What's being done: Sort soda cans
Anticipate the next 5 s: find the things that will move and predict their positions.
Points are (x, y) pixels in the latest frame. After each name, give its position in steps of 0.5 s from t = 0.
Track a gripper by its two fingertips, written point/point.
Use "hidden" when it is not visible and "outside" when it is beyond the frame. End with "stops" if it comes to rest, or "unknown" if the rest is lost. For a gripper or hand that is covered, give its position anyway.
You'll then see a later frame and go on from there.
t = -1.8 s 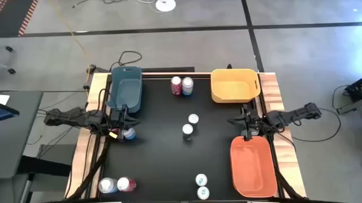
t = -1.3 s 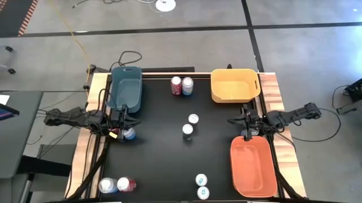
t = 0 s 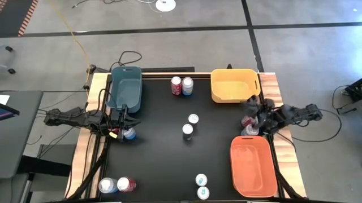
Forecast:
red soda can: (249, 119) (249, 119) (249, 119) (249, 119) (249, 119) (246, 120) (241, 118) (238, 117) (234, 107) (229, 87) (224, 81)
left gripper: (141, 122)/(141, 121) (140, 117)/(140, 115) (138, 110)/(138, 109) (136, 104)/(136, 103) (135, 103)/(135, 102) (135, 103)/(135, 101) (136, 104)/(136, 103) (137, 109)/(137, 104) (137, 112)/(137, 105) stops
right gripper: (240, 105)/(240, 103) (249, 98)/(249, 96) (253, 103)/(252, 98) (249, 119)/(247, 109) (245, 123)/(244, 112) (242, 124)/(242, 114) (237, 123)/(238, 112) (234, 121)/(236, 112) (229, 112)/(233, 103) (223, 91)/(232, 84) (217, 83)/(229, 79)

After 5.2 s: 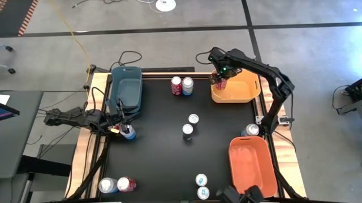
left gripper: (139, 113)/(139, 107) (139, 113)/(139, 107) (139, 113)/(139, 107) (139, 113)/(139, 103) (139, 113)/(139, 98) (152, 100)/(149, 87) (135, 119)/(137, 107) (120, 134)/(122, 120) (114, 137)/(118, 122) stops
right gripper: (214, 84)/(226, 80) (213, 85)/(227, 82) (216, 81)/(230, 77) (218, 92)/(230, 85) (220, 106)/(230, 96) (225, 111)/(232, 100) (227, 116)/(234, 104) (226, 119)/(235, 108) (226, 122)/(235, 111) stops

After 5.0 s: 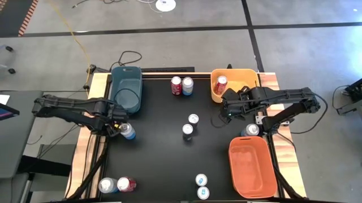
red soda can: hidden (115, 128) (115, 128) (115, 128) (115, 128) (116, 128) (118, 127) (126, 121) (137, 117) (159, 123) (169, 137)
clear bottle with blue label: (127, 131) (128, 131) (128, 131) (128, 131) (128, 131) (130, 132) (132, 132) (135, 134) stops
left gripper: (113, 135)/(117, 122) (117, 136)/(119, 122) (116, 136)/(119, 122) (114, 136)/(118, 122) (114, 136)/(118, 122) (116, 136)/(119, 123) (120, 135)/(122, 123) (126, 128)/(128, 117) (136, 124)/(138, 113) (158, 131)/(161, 119) (168, 144)/(170, 133)
right gripper: (227, 123)/(236, 112) (227, 123)/(236, 112) (227, 123)/(236, 112) (230, 126)/(239, 115) (230, 127)/(239, 116) (232, 130)/(240, 119) (234, 133)/(242, 121) (234, 133)/(242, 121) (234, 133)/(241, 121) (231, 136)/(236, 122) (216, 141)/(217, 124)

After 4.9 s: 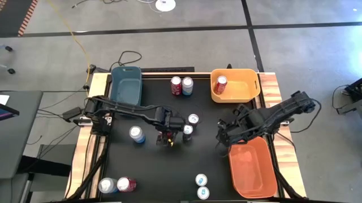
red soda can: (168, 136) (172, 139) (171, 139) (171, 139) (171, 140) (171, 140) (170, 140) (170, 139) (169, 138) (169, 137) (173, 129)
left gripper: (167, 143)/(169, 133) (170, 146)/(173, 134) (168, 148)/(171, 133) (163, 150)/(167, 134) (158, 147)/(162, 130) (160, 141)/(159, 124) (160, 138)/(159, 122) (160, 137)/(158, 121) stops
right gripper: (219, 141)/(221, 123) (205, 143)/(206, 125) (196, 145)/(197, 126) (180, 148)/(180, 127) (171, 148)/(170, 131) (168, 148)/(168, 132) (168, 147)/(167, 133) (167, 146)/(167, 133) (166, 144)/(166, 133) (166, 143)/(166, 132) (170, 136)/(170, 125)

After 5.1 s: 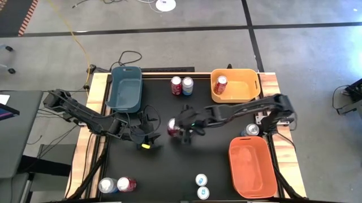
red soda can: (174, 127) (208, 95) (219, 93) (228, 91) (226, 91) (224, 92) stops
left gripper: (161, 135)/(158, 120) (161, 135)/(158, 120) (161, 134)/(158, 119) (162, 132)/(159, 117) (164, 123)/(160, 109) (167, 114)/(161, 100) (171, 103)/(165, 90) (178, 94)/(169, 82) (180, 92)/(171, 80) (181, 92)/(173, 81) (182, 92)/(174, 81)
right gripper: (171, 134)/(171, 123) (204, 102)/(206, 90) (214, 99)/(218, 87) (223, 97)/(228, 85) (221, 97)/(227, 85) (220, 98)/(226, 85) (220, 99)/(227, 84) (219, 95)/(227, 86) (218, 98)/(226, 90) stops

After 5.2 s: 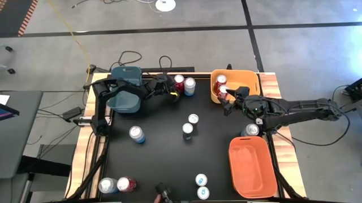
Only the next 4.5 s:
red soda can: (179, 84) (182, 93) (184, 101) (186, 109) (186, 111) (187, 111) (207, 96) (225, 85) (236, 82) (240, 82)
left gripper: (183, 92)/(175, 82) (184, 100)/(178, 90) (185, 108)/(182, 97) (186, 115)/(185, 104) (186, 117)/(185, 106) (186, 118)/(184, 103) (183, 116)/(182, 102) (182, 115)/(180, 103) stops
right gripper: (217, 98)/(226, 90) (207, 106)/(215, 96) (197, 114)/(204, 101) (188, 120)/(194, 106) (181, 118)/(188, 104) (183, 117)/(187, 106) (202, 103)/(208, 92) (219, 91)/(228, 82) (230, 85)/(241, 80) (232, 84)/(245, 80)

